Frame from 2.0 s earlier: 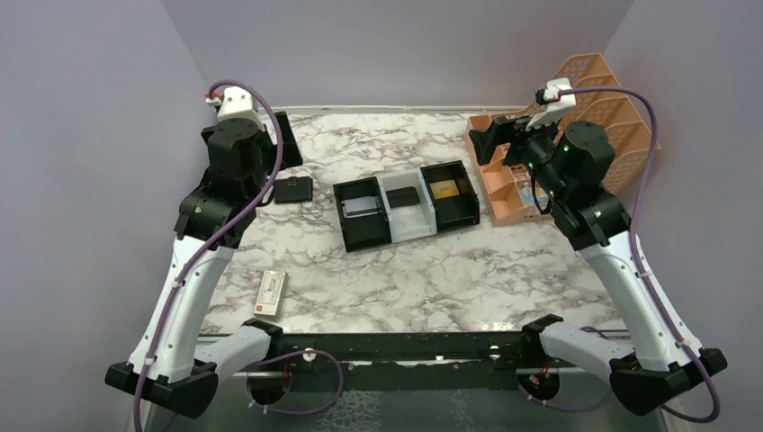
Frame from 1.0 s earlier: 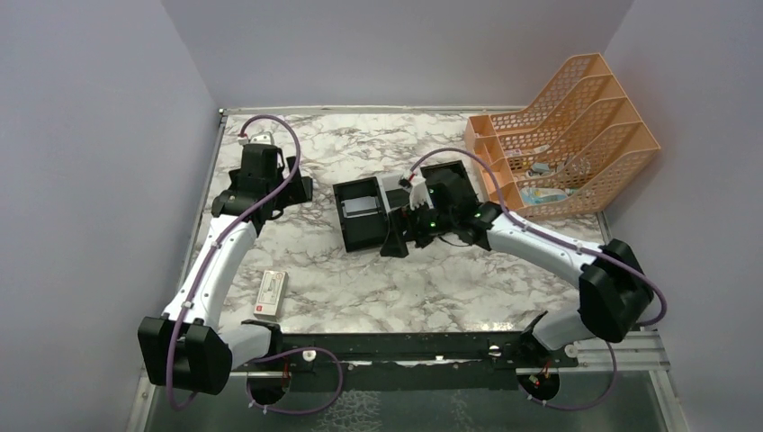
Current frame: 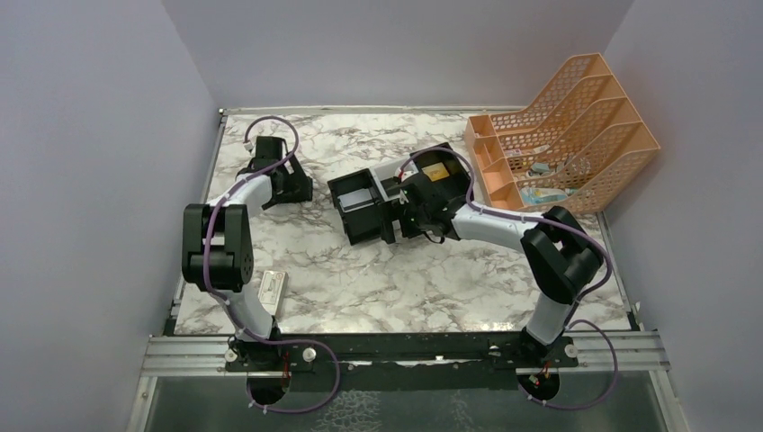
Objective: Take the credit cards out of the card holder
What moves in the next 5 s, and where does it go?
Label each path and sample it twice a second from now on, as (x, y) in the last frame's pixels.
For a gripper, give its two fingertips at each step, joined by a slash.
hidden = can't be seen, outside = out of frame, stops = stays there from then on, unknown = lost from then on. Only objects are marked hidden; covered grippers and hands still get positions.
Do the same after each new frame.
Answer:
black card holder: (293, 190) (296, 191) (296, 191) (296, 191) (296, 191) (296, 191) (296, 191) (297, 195) (303, 214) (309, 234) (317, 253)
robot's left gripper: (277, 199)/(303, 184) (276, 192)/(298, 180) (278, 191)/(296, 183) (276, 198)/(299, 187) (277, 197)/(303, 183) (280, 195)/(306, 181) (283, 196)/(308, 181) (280, 189)/(305, 171) (279, 183)/(304, 171) (288, 206)/(307, 202) (304, 241)/(320, 240)
robot's right gripper: (383, 236)/(410, 227) (381, 237)/(408, 228) (390, 232)/(419, 223) (380, 200)/(409, 192) (408, 178)/(437, 174) (405, 197)/(432, 193) (407, 219)/(433, 217) (408, 207)/(435, 203) (415, 200)/(443, 196) (418, 201)/(447, 195) (421, 204)/(450, 199)

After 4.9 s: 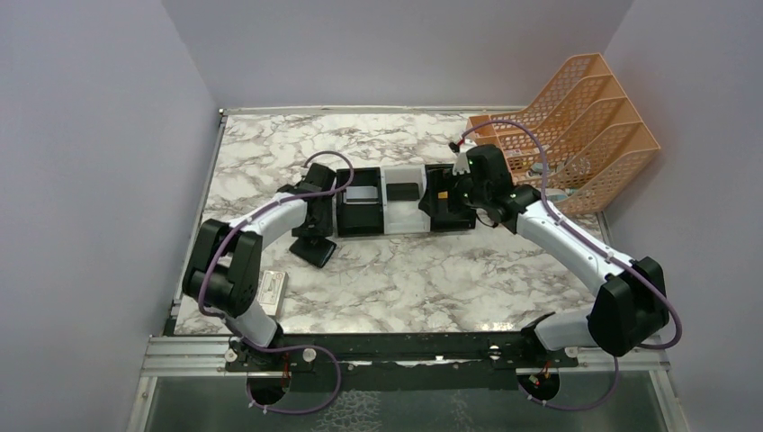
black card holder: (314, 249) (334, 270) (344, 275) (347, 276) (360, 272) (370, 270) (372, 270) (372, 270) (373, 270) (385, 261) (423, 251)
robot's left gripper: (307, 235)/(323, 234) (332, 257)/(347, 257) (338, 250)/(364, 247) (331, 280)/(355, 274) (345, 276)/(363, 272) (355, 277)/(370, 275) (331, 261)/(360, 253) (338, 269)/(361, 263) (362, 272)/(366, 271) (360, 271)/(371, 268) (343, 261)/(360, 256)
robot's right gripper: (421, 204)/(449, 199) (417, 221)/(444, 216) (414, 252)/(433, 252) (413, 263)/(428, 268) (411, 268)/(424, 277) (407, 266)/(414, 270) (391, 276)/(395, 277) (389, 276)/(392, 276) (386, 276)/(388, 277) (393, 269)/(393, 269) (434, 256)/(434, 256)

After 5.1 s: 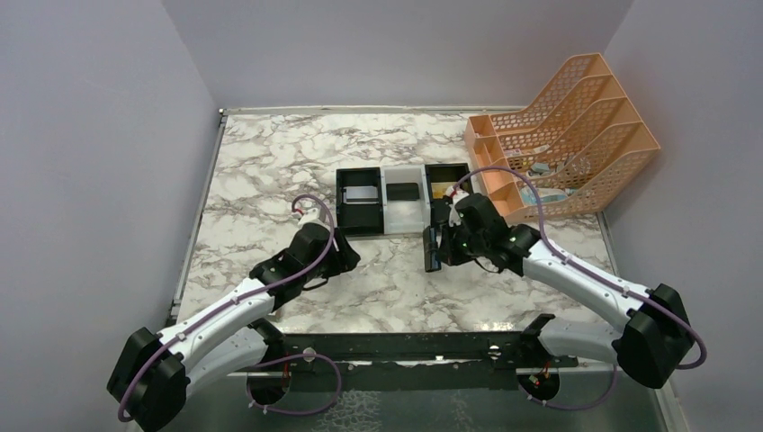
black card holder: (432, 249) (438, 263) (426, 283) (426, 283) (426, 283) (426, 283) (426, 283) (424, 282) stops
robot's left gripper: (342, 261)/(359, 256) (339, 258)/(357, 253) (334, 258)/(354, 252) (344, 256)/(365, 251) (399, 273)/(417, 276) (417, 282)/(431, 288) (416, 283)/(423, 286) (417, 282)/(422, 285) stops
robot's right gripper: (437, 257)/(437, 257) (445, 267)/(445, 267) (422, 292)/(428, 288) (430, 257)/(445, 254) (438, 281)/(448, 282) (436, 283)/(443, 285) (436, 283)/(443, 284) (436, 283)/(443, 284) (436, 283)/(443, 284) (435, 283)/(443, 284) (437, 274)/(448, 275)

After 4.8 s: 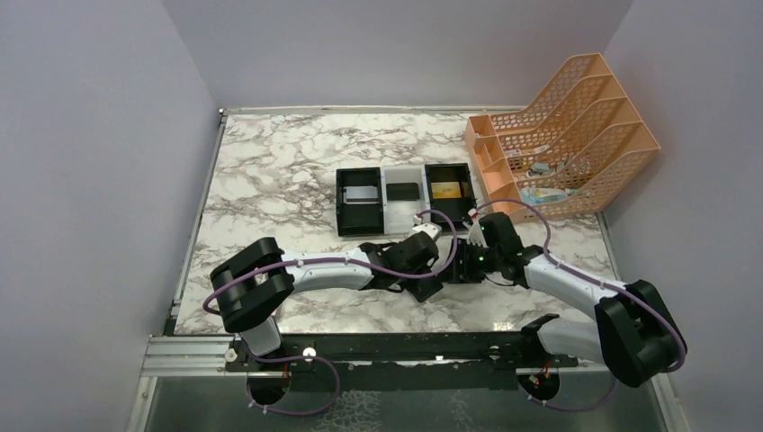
black card holder: (420, 279) (419, 281) (415, 284) (412, 285) (412, 286) (411, 287) stops
robot's left gripper: (417, 280)/(420, 281) (416, 281)/(419, 283) (416, 285)/(419, 286) (407, 283)/(409, 284) (411, 282)/(414, 283) (405, 281)/(407, 282) (402, 281)/(404, 281) (395, 275)/(401, 275) (386, 272)/(405, 272) (379, 279)/(404, 278) (383, 282)/(400, 282)
robot's right gripper: (437, 279)/(447, 280) (430, 279)/(442, 278) (426, 275)/(436, 274) (426, 274)/(435, 273) (420, 278)/(431, 276) (417, 278)/(428, 276) (412, 281)/(424, 278) (406, 281)/(419, 278) (415, 277)/(429, 275) (431, 250)/(447, 252) (436, 249)/(452, 251)

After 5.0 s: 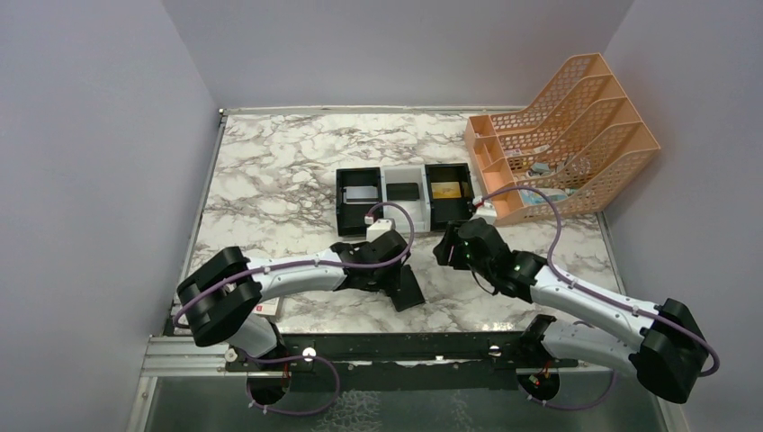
robot's left gripper: (383, 282)/(400, 282) (377, 289)/(388, 289) (384, 290)/(384, 290) (392, 277)/(392, 277) (405, 265)/(405, 265) (415, 268)/(415, 268) (408, 260)/(408, 260) (390, 272)/(390, 272) (363, 286)/(363, 286) stops
robot's right gripper: (436, 249)/(452, 251) (432, 252)/(448, 253) (420, 255)/(436, 255) (409, 264)/(424, 265) (412, 264)/(425, 268) (425, 258)/(439, 265) (428, 255)/(442, 261) (428, 246)/(441, 249) (415, 262)/(424, 263) (411, 264)/(422, 266) (409, 267)/(419, 268)

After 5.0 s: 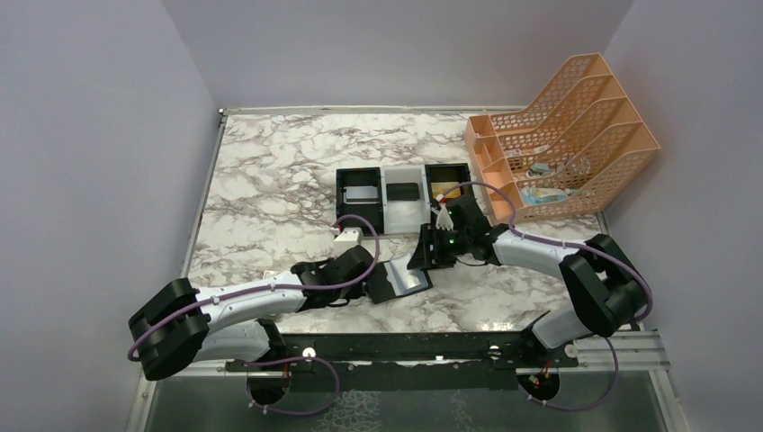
robot's left gripper: (362, 286)/(362, 286) (362, 286)/(362, 286) (362, 286)/(362, 286) (363, 286)/(363, 286) (364, 284)/(364, 284) (360, 284)/(364, 284) (356, 274)/(369, 273) (360, 269)/(378, 268) (381, 276)/(397, 273) (380, 283)/(395, 281) (369, 288)/(379, 286)
robot's right gripper: (409, 267)/(419, 268) (407, 269)/(418, 269) (403, 267)/(413, 268) (400, 269)/(409, 269) (378, 279)/(386, 278) (382, 272)/(392, 270) (383, 284)/(387, 283) (386, 263)/(393, 261) (415, 258)/(425, 256) (405, 272)/(424, 266) (394, 277)/(406, 276)

